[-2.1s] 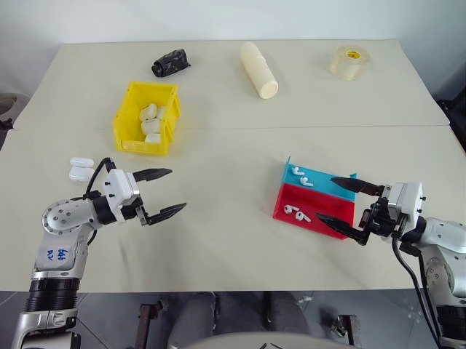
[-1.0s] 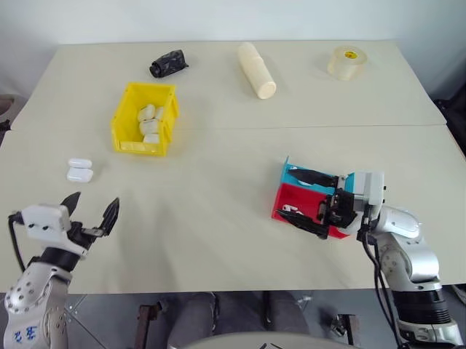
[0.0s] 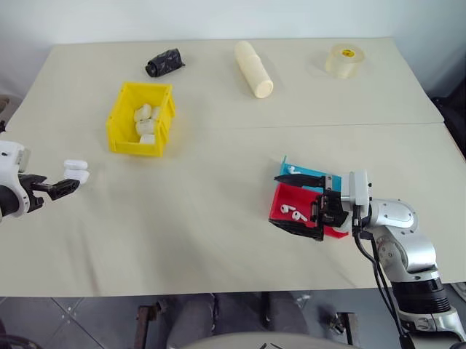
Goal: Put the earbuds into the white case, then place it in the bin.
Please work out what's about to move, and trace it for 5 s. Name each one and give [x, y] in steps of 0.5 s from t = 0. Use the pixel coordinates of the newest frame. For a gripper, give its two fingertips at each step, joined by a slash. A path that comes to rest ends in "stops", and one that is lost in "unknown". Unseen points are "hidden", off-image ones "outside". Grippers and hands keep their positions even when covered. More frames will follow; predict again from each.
white earbud charging case: [76, 172] [72, 173] [72, 174] [75, 174] [81, 174] [121, 179] [190, 197] [258, 214] stops
left gripper: [73, 183]/[80, 182] [85, 175]/[92, 176] [90, 175]/[97, 177] [91, 175]/[97, 179] [91, 176]/[98, 180] [128, 177]/[135, 188] [197, 186]/[202, 211] [266, 195]/[269, 233] stops
right gripper: [274, 178]/[269, 220] [274, 177]/[267, 219] [275, 177]/[267, 218] [275, 177]/[267, 218] [276, 178]/[268, 218] [296, 183]/[284, 223] [340, 198]/[323, 236] [384, 212]/[362, 249] [360, 210]/[341, 243] [337, 207]/[318, 237] [313, 204]/[295, 230]

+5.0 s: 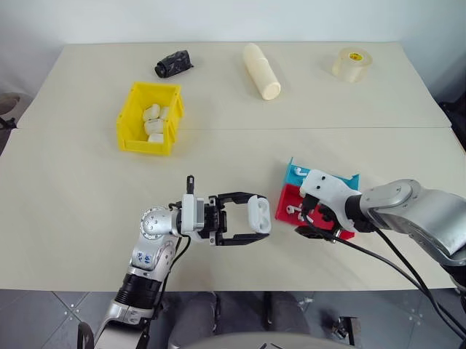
white earbud charging case: [259, 214] [258, 213] [258, 212] [259, 212] [257, 214] [249, 214] [243, 209] [244, 202] [249, 195] stops
white earbud: [304, 217] [307, 217] [309, 215] [309, 215] hidden [307, 213] [292, 201] [268, 186] [255, 181] [253, 179] [253, 187]
left gripper: [266, 198]/[269, 234] [265, 197]/[269, 232] [264, 196]/[269, 232] [265, 196]/[270, 232] [264, 197]/[268, 233] [255, 198]/[259, 233] [250, 194]/[253, 229] [251, 187]/[255, 223] [255, 180]/[260, 218] stops
right gripper: [313, 204]/[295, 230] [310, 206]/[296, 227] [310, 208]/[301, 222] [308, 210]/[303, 220] [308, 210]/[304, 219] [307, 208]/[303, 218] [289, 194]/[285, 205] [266, 178]/[261, 190] [254, 172]/[248, 185] [252, 171]/[246, 183] [251, 170]/[243, 194]

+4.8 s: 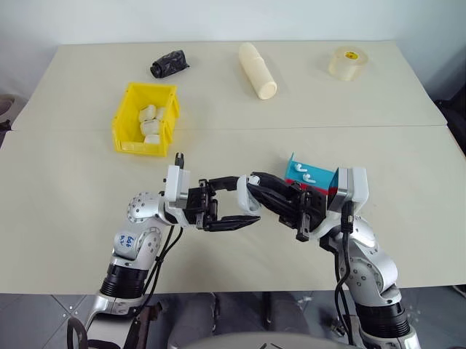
white earbud charging case: [249, 195] [246, 192] [246, 193] [248, 199] [250, 205] [251, 207] [251, 207] [249, 208] [248, 208] [248, 208] [222, 201]
white earbud: [253, 181] [252, 197] [252, 197] [253, 203] [255, 208] [256, 210] [256, 210] [255, 211] [253, 213] [253, 217] [238, 223]
left gripper: [256, 180]/[261, 217] [255, 177]/[258, 214] [255, 178]/[258, 215] [255, 187]/[258, 221] [255, 194]/[258, 226] [255, 196]/[259, 227] [256, 196]/[259, 228] [254, 197]/[258, 228] [253, 197]/[257, 228] [253, 197]/[256, 228] [228, 189]/[234, 220]
right gripper: [252, 172]/[246, 185] [250, 167]/[240, 207] [263, 169]/[252, 211] [259, 185]/[255, 232] [255, 197]/[257, 246] [257, 204]/[259, 228] [258, 206]/[260, 224] [257, 203]/[260, 221] [255, 205]/[257, 217] [253, 212]/[255, 214] [335, 190]/[325, 213]

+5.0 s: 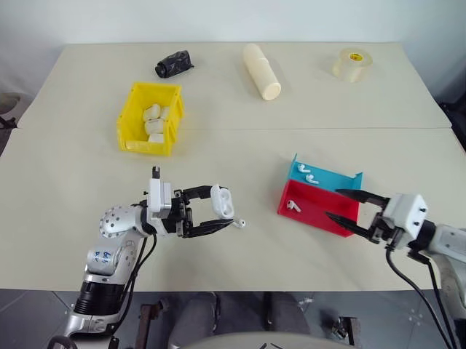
white earbud charging case: [222, 201] [226, 192] [233, 193] [240, 200] [247, 207] [248, 209] [248, 209] [246, 207] [244, 203] [242, 199] [242, 189]
white earbud: [293, 206] [291, 206] [293, 206] [293, 206] [293, 205] hidden hidden hidden hidden [288, 159] [267, 154]
left gripper: [228, 189]/[234, 220] [230, 179]/[240, 208] [237, 179]/[246, 210] [245, 185]/[252, 218] [254, 191]/[259, 227] [256, 193]/[261, 229] [256, 193]/[261, 230] [254, 191]/[258, 227] [252, 188]/[256, 223] [250, 185]/[254, 220] [253, 177]/[256, 212]
right gripper: [335, 190]/[325, 213] [374, 174]/[346, 203] [323, 177]/[305, 208] [312, 183]/[295, 210] [302, 189]/[285, 212] [295, 194]/[282, 209] [291, 197]/[282, 207] [288, 187]/[282, 195] [286, 169]/[282, 178] [285, 150]/[281, 160] [265, 141]/[260, 153]

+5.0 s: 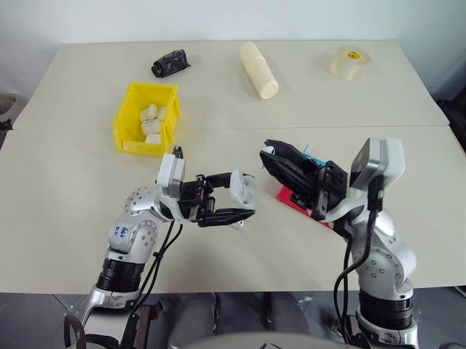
white earbud charging case: [242, 189] [243, 186] [243, 185] [243, 186] [242, 190] [242, 193] [241, 196] [245, 195] [245, 199] [242, 207] [235, 208]
white earbud: [267, 154] [256, 166] [255, 169] [253, 172] [252, 176] [250, 181] [249, 184] [251, 187] [250, 192] [249, 198] [241, 199]
left gripper: [253, 177]/[256, 212] [252, 174]/[256, 209] [252, 174]/[256, 209] [251, 174]/[255, 210] [250, 178]/[254, 213] [249, 181]/[253, 215] [248, 184]/[252, 218] [251, 182]/[255, 218] [251, 185]/[255, 222] [253, 193]/[252, 230] [245, 194]/[245, 230]
right gripper: [265, 141]/[260, 153] [254, 153]/[248, 167] [253, 156]/[248, 169] [253, 161]/[248, 174] [251, 166]/[246, 179] [249, 170]/[245, 184] [246, 173]/[243, 188] [248, 178]/[245, 192] [247, 182]/[244, 196] [256, 164]/[250, 204] [325, 173]/[308, 211]

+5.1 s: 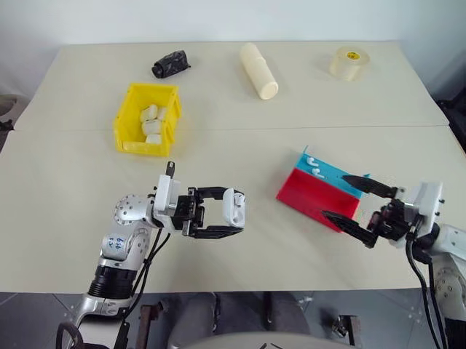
white earbud charging case: [234, 208] [233, 204] [237, 202] [245, 205] [247, 204] [247, 204] [245, 205] [244, 204] [243, 205] stops
white earbud: [239, 199] [238, 196] [241, 193] [250, 196] [251, 195] [251, 195] [250, 196] [249, 196] [247, 197] stops
white earbud: [317, 173] [317, 172] [319, 173] [317, 173] [315, 172] [314, 171] [317, 137] [314, 136] hidden hidden hidden
white earbud: [312, 162] [311, 161] [314, 162] [312, 163] [309, 164] [309, 164] [307, 169] [304, 167] stops
left gripper: [243, 193]/[243, 230] [241, 190]/[245, 225] [244, 188]/[248, 222] [253, 190]/[256, 226] [254, 189]/[258, 224] [254, 189]/[258, 224] [253, 190]/[256, 226] [252, 190]/[255, 225] [250, 190]/[253, 226] stops
right gripper: [341, 177]/[322, 212] [366, 181]/[342, 211] [346, 153]/[326, 179] [325, 153]/[313, 175] [318, 164]/[312, 177] [316, 164]/[310, 176] [321, 169]/[318, 175] [312, 160]/[305, 173] [305, 157]/[298, 172] [302, 157]/[297, 171] [301, 158]/[296, 171]

